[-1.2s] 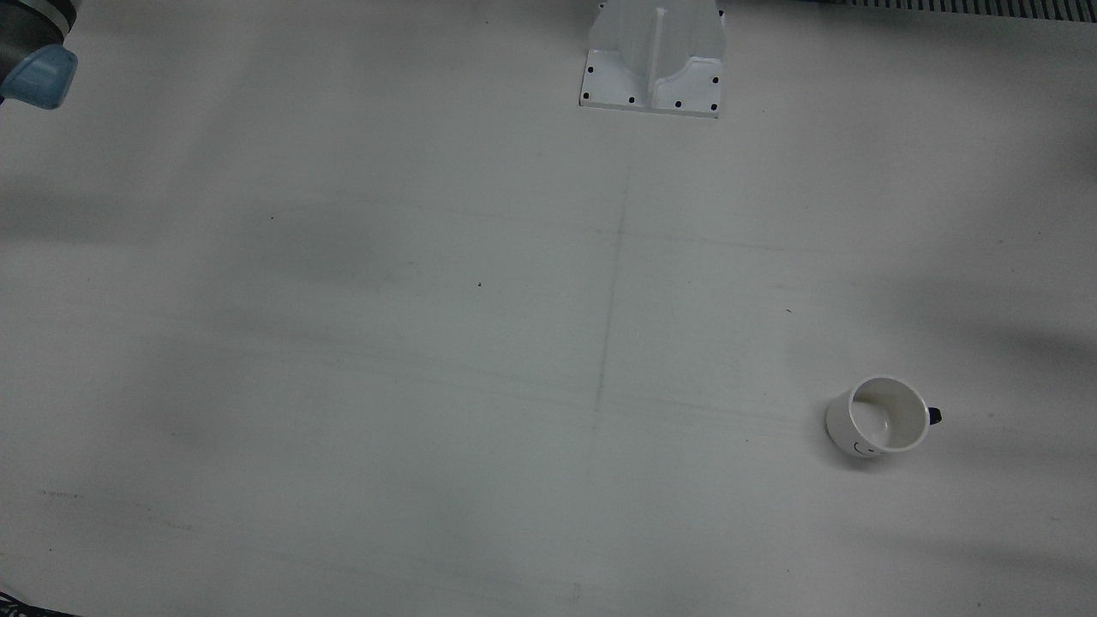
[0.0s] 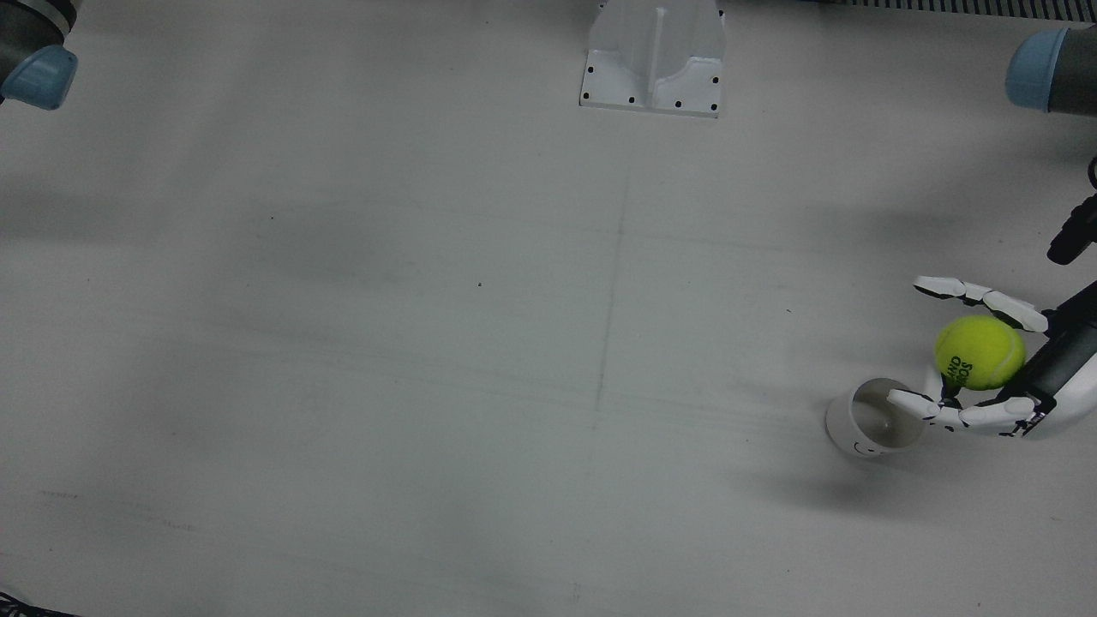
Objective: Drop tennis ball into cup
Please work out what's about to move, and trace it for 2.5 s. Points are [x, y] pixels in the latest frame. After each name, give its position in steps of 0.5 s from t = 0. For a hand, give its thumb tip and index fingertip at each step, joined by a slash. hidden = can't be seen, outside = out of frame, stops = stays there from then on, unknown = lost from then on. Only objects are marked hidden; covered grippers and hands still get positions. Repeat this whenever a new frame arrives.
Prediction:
yellow tennis ball: [980, 351] [980, 365] [977, 378] [940, 394] [902, 410] [872, 423]
white robot hand: [915, 283]/[888, 396] [919, 293]/[899, 433] [925, 301]/[912, 467] [966, 291]/[963, 460] [1006, 281]/[1014, 452] [1039, 273]/[1054, 446]

